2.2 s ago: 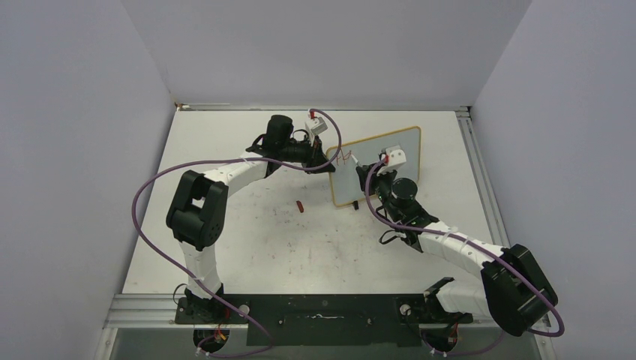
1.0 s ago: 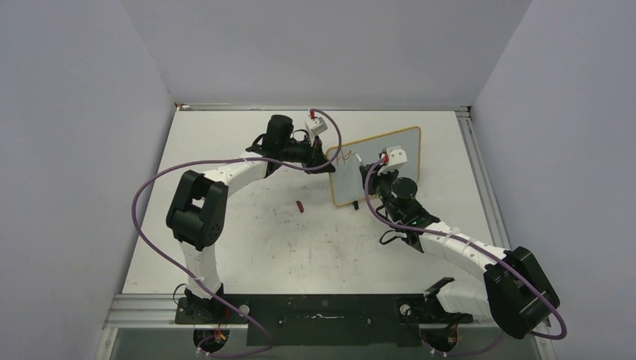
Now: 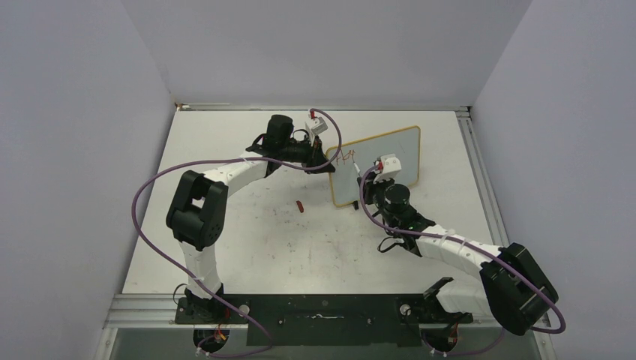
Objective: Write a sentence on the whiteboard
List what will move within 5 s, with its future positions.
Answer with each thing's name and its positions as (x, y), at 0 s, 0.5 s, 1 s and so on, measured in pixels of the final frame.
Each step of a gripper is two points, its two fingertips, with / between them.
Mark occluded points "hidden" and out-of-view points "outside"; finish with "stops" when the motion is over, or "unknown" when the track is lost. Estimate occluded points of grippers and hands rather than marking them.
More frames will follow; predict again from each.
white marker pen: (362, 181) (365, 179) (363, 174) (361, 168) (361, 170) (362, 172) stops
robot's right gripper: (360, 178)/(364, 177) (362, 176)/(366, 175) (358, 168)/(361, 167) (360, 165)/(364, 164) (362, 166)/(366, 165) (359, 171)/(363, 170) (363, 171)/(367, 170) (363, 171)/(367, 170) (364, 164)/(368, 163) (365, 171)/(368, 170) (366, 178)/(370, 178)

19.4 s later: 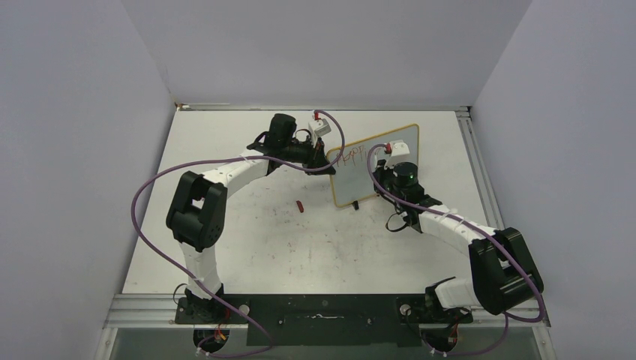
white marker pen: (379, 166) (381, 165) (383, 163) (387, 161) (385, 162) (376, 176) (355, 208) (341, 237) (339, 255) (339, 254) (337, 235)
robot's left gripper: (335, 171)/(335, 172) (335, 171)/(336, 172) (335, 171)/(336, 172) (336, 171)/(336, 173) (334, 177)/(338, 184) (317, 180)/(329, 194) (280, 169)/(300, 196) (319, 215)/(323, 252) (328, 234)/(326, 261) (330, 254)/(329, 257) (320, 232)/(321, 236)
robot's right gripper: (374, 175)/(377, 174) (378, 180)/(381, 179) (381, 174)/(384, 173) (385, 170)/(388, 170) (381, 158)/(385, 157) (374, 168)/(377, 167) (346, 194)/(348, 193) (337, 240)/(338, 239) (333, 260)/(334, 259) (334, 264)/(336, 263) (348, 229)/(361, 221)

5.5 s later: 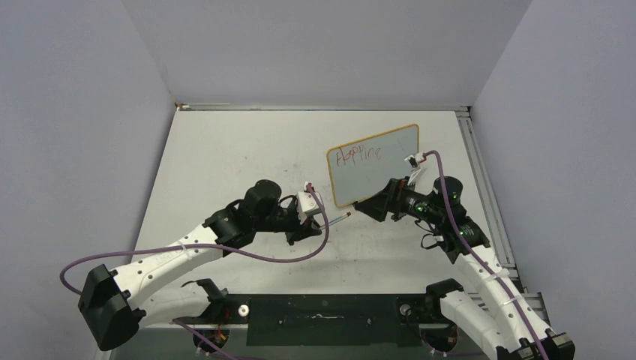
white marker pen: (331, 223) (330, 231) (331, 233) (338, 227) (381, 191) (415, 160) (409, 158) (406, 158) stops
robot's left gripper: (321, 228)/(321, 231) (324, 234)/(325, 236) (324, 235)/(325, 238) (322, 223)/(326, 243) (306, 163)/(323, 178) (320, 154)/(335, 163) (329, 157)/(337, 162) (333, 161)/(335, 163) stops
robot's right gripper: (356, 206)/(369, 202) (328, 231)/(336, 225) (328, 231)/(333, 227) (332, 227)/(334, 226) (393, 167)/(396, 167) (412, 155)/(415, 155) (405, 155)/(407, 155) stops

